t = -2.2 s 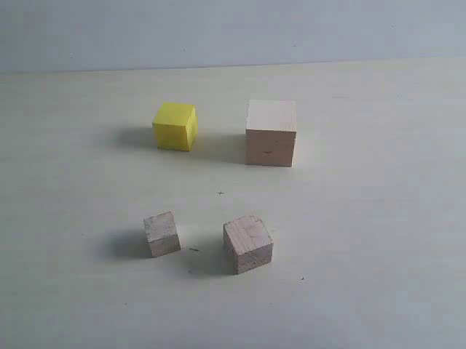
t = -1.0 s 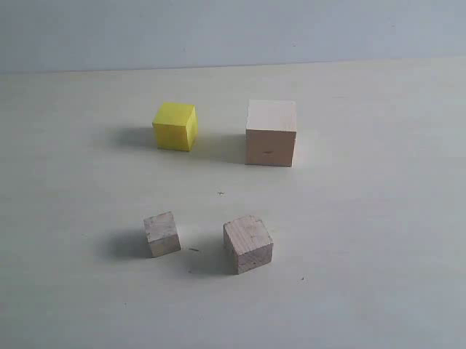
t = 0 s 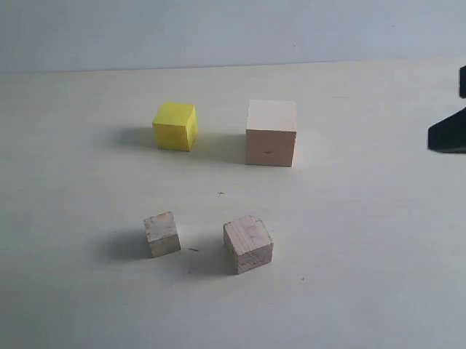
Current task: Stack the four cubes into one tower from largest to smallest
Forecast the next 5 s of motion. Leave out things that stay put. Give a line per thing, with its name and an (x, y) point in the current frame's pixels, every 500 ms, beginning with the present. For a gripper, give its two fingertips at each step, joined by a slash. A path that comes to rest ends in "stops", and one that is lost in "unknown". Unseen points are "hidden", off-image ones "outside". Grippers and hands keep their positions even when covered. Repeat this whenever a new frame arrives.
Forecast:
large wooden cube: (271, 133) (271, 133) (271, 133) (271, 133) (271, 133) (271, 133) (271, 133) (271, 133) (271, 133) (270, 139) (257, 157)
robot's left gripper: outside outside outside outside outside (77, 32)/(77, 33) (101, 74)/(101, 74) (108, 89)/(108, 89) (114, 92)/(114, 92) (118, 95)/(118, 94) (118, 99)/(119, 99)
robot's right gripper: (432, 137)/(433, 137) (402, 142)/(402, 142) (398, 120)/(399, 120) (405, 69)/(405, 69) (392, 25)/(392, 25) (357, 93)/(357, 93) (346, 105)/(346, 105) (359, 81)/(359, 81) (324, 78)/(325, 78) (282, 101)/(282, 101) (265, 132)/(265, 132)

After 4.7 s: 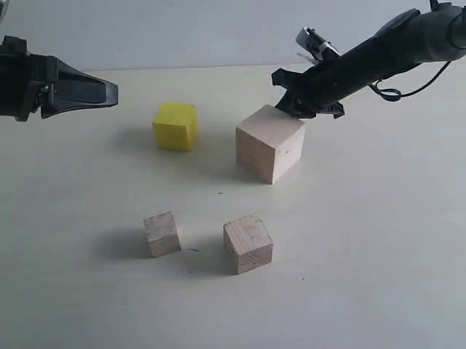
large wooden cube: (270, 143) (248, 166) (240, 175) (239, 175) (237, 175) (226, 177) (212, 178) (207, 178) (206, 173) (207, 167) (208, 167)
robot's left gripper: (118, 97)/(119, 97) (118, 99)/(119, 99) (117, 137)/(118, 137) (125, 167)/(125, 167) (162, 149)/(162, 149) (174, 154)/(174, 153) (174, 158)/(174, 158) (176, 160)/(176, 160) (182, 156)/(182, 156) stops
robot's right gripper: (275, 119)/(275, 119) (246, 141)/(246, 141) (288, 104)/(288, 104) (298, 132)/(299, 132) (278, 171)/(279, 171) (248, 160)/(249, 160) (242, 163)/(242, 163) (238, 162)/(239, 162) (239, 159)/(239, 159) (235, 147)/(235, 147) (235, 149)/(235, 149)

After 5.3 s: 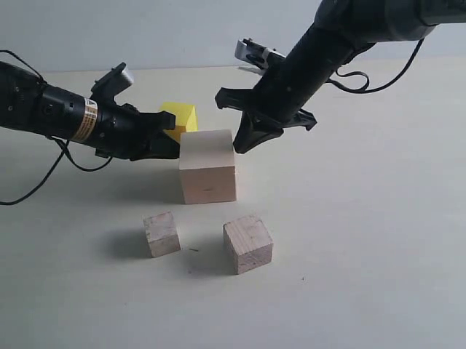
robot's left gripper: (179, 154)/(179, 154) (178, 154)/(178, 153) (147, 104)/(148, 104) (152, 24)/(153, 23) outside outside (26, 21)/(28, 21) (77, 10)/(120, 8) (120, 44)/(157, 44) (138, 73)/(181, 77) (144, 88)/(187, 93)
robot's right gripper: (237, 148)/(237, 149) (239, 148)/(239, 149) (267, 89)/(267, 89) outside outside outside outside outside outside outside outside

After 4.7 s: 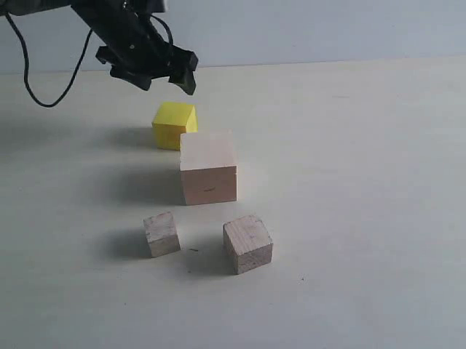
yellow cube: (175, 127) (175, 127) (175, 127) (179, 123) (186, 117) (192, 110) (195, 129) (199, 133) (203, 131) (206, 130) (204, 134)
robot's left gripper: (149, 85)/(191, 90) (149, 94)/(192, 99) (150, 111)/(192, 120) (152, 123)/(193, 131) (151, 100)/(186, 105) (146, 97)/(190, 96) (173, 136)/(219, 131) (191, 135)/(237, 132) (183, 131)/(230, 129) (185, 129)/(232, 126) (183, 137)/(229, 134)

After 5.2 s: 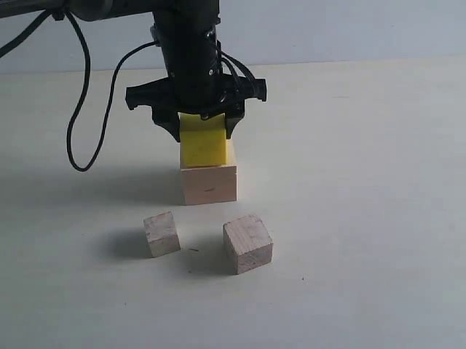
robot's left gripper: (181, 138)/(228, 135) (180, 136)/(232, 133) (174, 130)/(228, 130) (170, 94)/(228, 91) (175, 31)/(179, 31) outside (9, 22)/(10, 22) (40, 112)/(41, 112) (43, 107)/(44, 107) (64, 68)/(65, 68) (70, 32)/(70, 32)
robot's right gripper: outside outside outside outside outside (316, 37)/(317, 37) (325, 146)/(326, 146) (320, 181)/(320, 181) (280, 184)/(280, 184) (259, 199)/(278, 190) (237, 236)/(282, 218)

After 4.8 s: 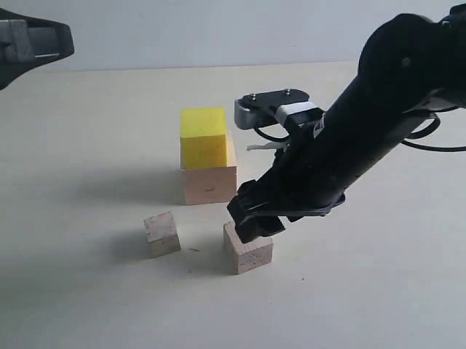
medium wooden cube: (248, 244) (248, 244) (248, 244) (246, 245) (243, 247) (243, 247) (277, 197) (237, 100) (198, 76) (204, 83) (210, 89)
robot's left gripper: (69, 38)/(70, 38) (71, 17)/(71, 17) (71, 6)/(72, 6) (71, 5)/(72, 5) (71, 5)/(72, 5) (71, 5)/(72, 5) (71, 7)/(72, 6) (66, 58)/(67, 58) (57, 94)/(58, 94) stops
robot's right gripper: (240, 235)/(286, 217) (230, 232)/(275, 218) (227, 231)/(272, 219) (222, 231)/(268, 222) (213, 236)/(259, 225) (222, 251)/(261, 241) (251, 219)/(292, 203) (210, 94)/(259, 88) (163, 75)/(211, 81) (185, 85)/(233, 91) (183, 98)/(229, 103)

